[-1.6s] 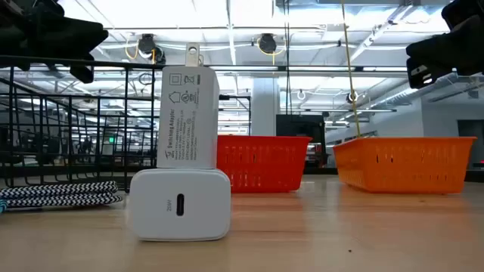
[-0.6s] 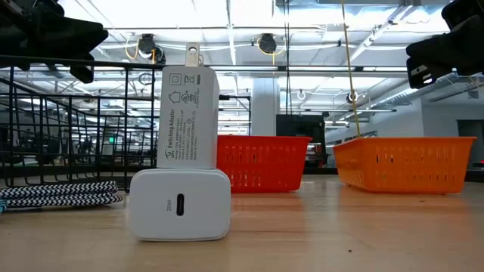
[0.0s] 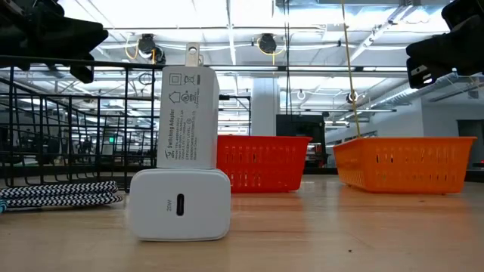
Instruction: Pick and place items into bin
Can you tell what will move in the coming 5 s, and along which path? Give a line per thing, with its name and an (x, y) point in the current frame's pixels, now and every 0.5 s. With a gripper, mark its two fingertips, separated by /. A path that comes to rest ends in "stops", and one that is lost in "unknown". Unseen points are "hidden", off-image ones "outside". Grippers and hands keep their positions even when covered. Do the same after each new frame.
left gripper: (102, 26)/(107, 34) (103, 22)/(108, 30) (104, 18)/(109, 26) (100, 12)/(106, 20) (79, 0)/(88, 0) outside outside outside outside outside outside
right gripper: (407, 50)/(408, 62) (407, 32)/(410, 42) (408, 14)/(411, 22) (408, 0)/(413, 6) outside outside outside outside (300, 2)/(258, 17) (285, 12)/(250, 48) (271, 23)/(241, 80)

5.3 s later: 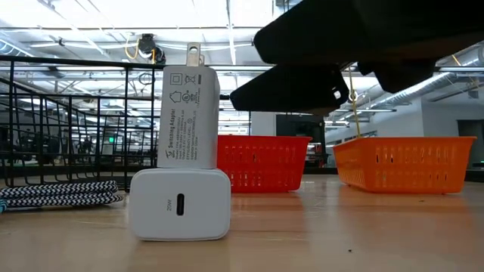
white switching adapter: (188, 116) (188, 116) (188, 116) (188, 116) (188, 116) (188, 116) (189, 114) (185, 87) (219, 56) (219, 60) (229, 98)
right gripper: (255, 42)/(231, 99) (237, 45)/(220, 102) (222, 50)/(211, 107) (211, 61)/(207, 116) (166, 78)/(189, 124) (171, 98)/(191, 130) (173, 105)/(186, 126) (170, 73)/(183, 98) (207, 45)/(217, 62) (208, 56)/(216, 65) (220, 97)/(226, 102)

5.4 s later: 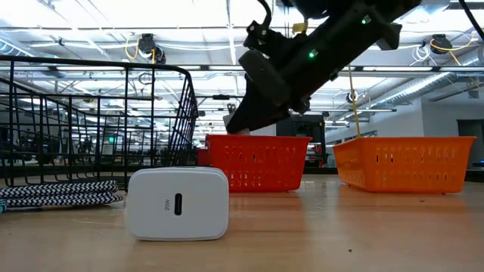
white switching adapter: (237, 128) (236, 139) (240, 152) (236, 145) (236, 152) (238, 159) (241, 168) (244, 176) stops
red plastic basket: (258, 163) (258, 163) (258, 163) (264, 156) (249, 156) (241, 157) (238, 160) (234, 163) stops
right gripper: (229, 130)/(234, 131) (226, 138)/(232, 139) (232, 148)/(238, 150) (247, 148)/(250, 151) (237, 146)/(243, 147) (232, 112)/(235, 114) (232, 56)/(228, 62) (231, 0)/(220, 11) (174, 126)/(186, 132) (187, 137)/(198, 138) (165, 97)/(187, 121)

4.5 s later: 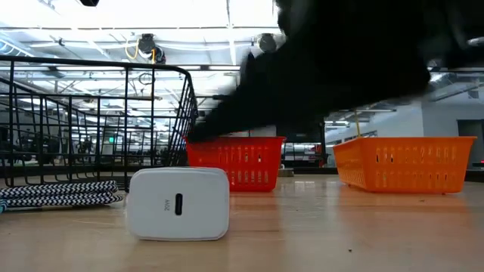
white 20W USB-C charger: (178, 204) (178, 204) (178, 204) (185, 202) (185, 203) (181, 196) (172, 171) (198, 116) (223, 89) (231, 123) (237, 145)
right gripper: (187, 137)/(198, 138) (165, 97)/(187, 121) (182, 106)/(195, 127) (180, 196)/(189, 180) (185, 202)/(192, 181) (186, 196)/(192, 178) (176, 167)/(184, 158) (201, 110)/(208, 109) (224, 85)/(229, 87) (228, 122)/(233, 123) (234, 144)/(239, 144)

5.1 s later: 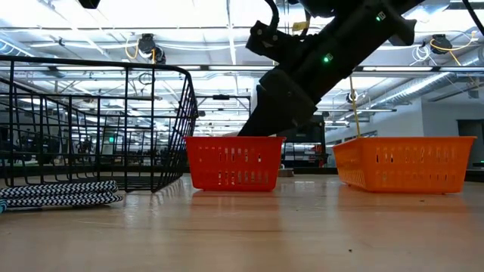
white 20W USB-C charger: (237, 145) (236, 156) (236, 162) (235, 165) stops
right gripper: (234, 144)/(238, 144) (233, 143)/(239, 144) (227, 117)/(234, 121) (219, 79)/(224, 86) (207, 21)/(205, 35) (183, 2)/(178, 14) (148, 29)/(151, 54) (142, 57)/(147, 70) (147, 29)/(151, 50) (169, 28)/(168, 53) (169, 25)/(167, 50)

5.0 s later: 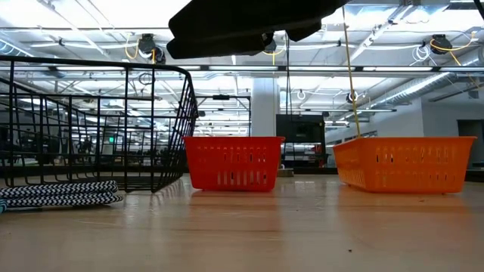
teal braided cable: (2, 206) (2, 206) (2, 206) (2, 204) (3, 199) (5, 193) (11, 163) hidden hidden hidden (119, 92)

